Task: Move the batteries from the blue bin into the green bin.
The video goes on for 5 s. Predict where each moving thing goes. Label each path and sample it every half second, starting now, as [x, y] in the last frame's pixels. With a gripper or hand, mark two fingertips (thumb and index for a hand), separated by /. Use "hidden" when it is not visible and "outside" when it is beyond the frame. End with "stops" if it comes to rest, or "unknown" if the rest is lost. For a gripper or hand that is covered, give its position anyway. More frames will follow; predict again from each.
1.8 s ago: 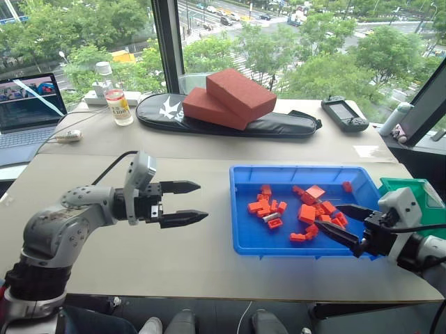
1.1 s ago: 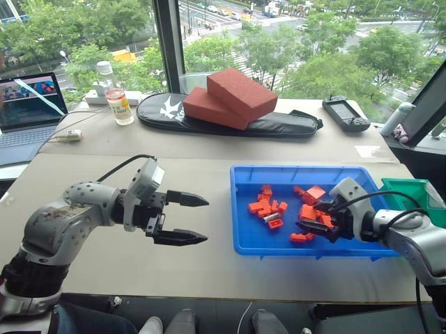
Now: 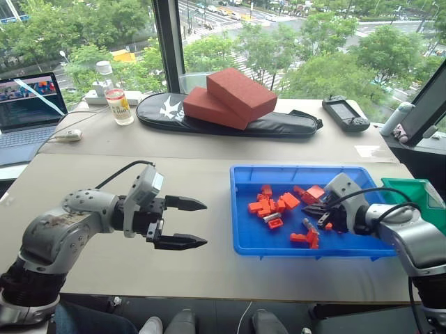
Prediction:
silver battery: [309, 225] [310, 225] [310, 225] [311, 224] [347, 190] [399, 182] [415, 215] hidden hidden hidden hidden
left gripper: [207, 207]/[208, 241] [206, 208]/[207, 242] [205, 208]/[206, 242] [205, 208]/[206, 242] [206, 205]/[208, 239] [209, 201]/[212, 234] [212, 197]/[216, 229] [214, 193]/[218, 225] [215, 190]/[220, 223] [214, 191]/[219, 224] [213, 194]/[218, 226]
right gripper: [301, 209]/[306, 206] [304, 211]/[310, 208] [303, 221]/[311, 216] [304, 224]/[311, 220] [339, 192]/[345, 187] [385, 189]/[393, 178] [401, 203]/[414, 187] [344, 198]/[360, 186] [299, 193]/[319, 186] [299, 191]/[320, 184] [295, 196]/[317, 186]
human hand on the left: outside outside outside outside outside outside [72, 93]/[146, 59] outside outside [4, 88]/[22, 46] [25, 114]/[47, 56]

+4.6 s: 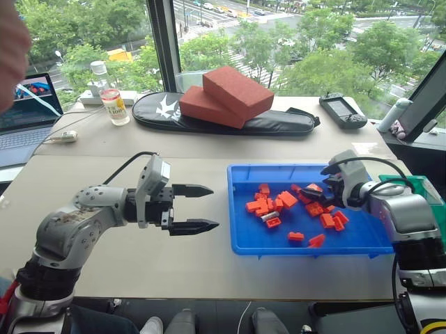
silver battery: hidden hidden hidden hidden [311, 197] [311, 197] [311, 197] [317, 189] [323, 179] [354, 176] [400, 200]
large red sloped block: [314, 194] [316, 194] [315, 194] [314, 190] [325, 176] [346, 207] [368, 239] stops
right gripper: [298, 191]/[320, 183] [295, 197]/[316, 186] [294, 197]/[314, 186] [295, 194]/[314, 183] [305, 180]/[325, 170] [302, 189]/[318, 181] [300, 198]/[312, 192] [306, 188]/[316, 184] [314, 180]/[322, 176] [348, 174]/[356, 168] [395, 187]/[407, 179]
human hand on the left: [6, 103]/[27, 45] [29, 117]/[52, 59] [30, 121]/[52, 61] outside outside outside [1, 54]/[19, 51] outside outside outside outside

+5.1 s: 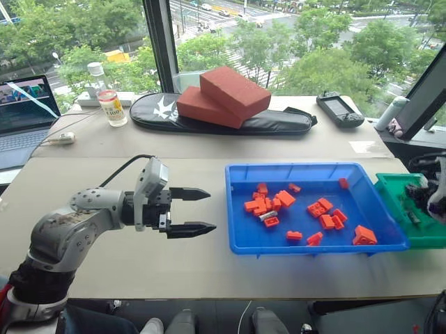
silver battery: [409, 205] hidden [414, 217] [414, 217] [414, 217] [414, 217] [414, 217] hidden hidden [414, 217] [414, 217]
small red brick: [275, 223] [275, 223] [275, 223] [275, 223] [275, 223] [273, 222] [278, 222] [300, 224] [311, 230] hidden hidden
right gripper: [405, 190]/[417, 181] [277, 229]/[283, 215] [272, 230]/[284, 214] [264, 234]/[280, 214] [265, 230]/[278, 214] [265, 227]/[276, 216] [269, 224]/[279, 216] [286, 218]/[304, 206] [289, 214]/[312, 198] [262, 233]/[275, 212] [259, 230]/[272, 211]

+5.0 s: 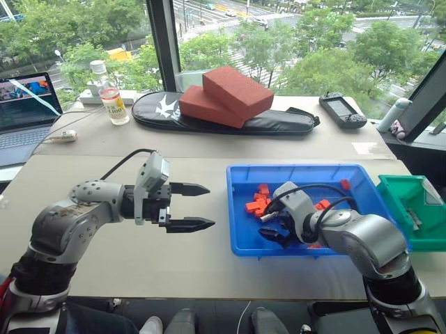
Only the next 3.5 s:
silver battery: [269, 217] [269, 217] [268, 217] [270, 219] [353, 191] [423, 192] [418, 208] [419, 224]
right gripper: [259, 230]/[272, 211] [255, 226]/[268, 209] [256, 221]/[266, 213] [260, 223]/[266, 216] [337, 195]/[344, 190] [414, 195]/[421, 184] [377, 192]/[395, 173] [326, 176]/[353, 159]

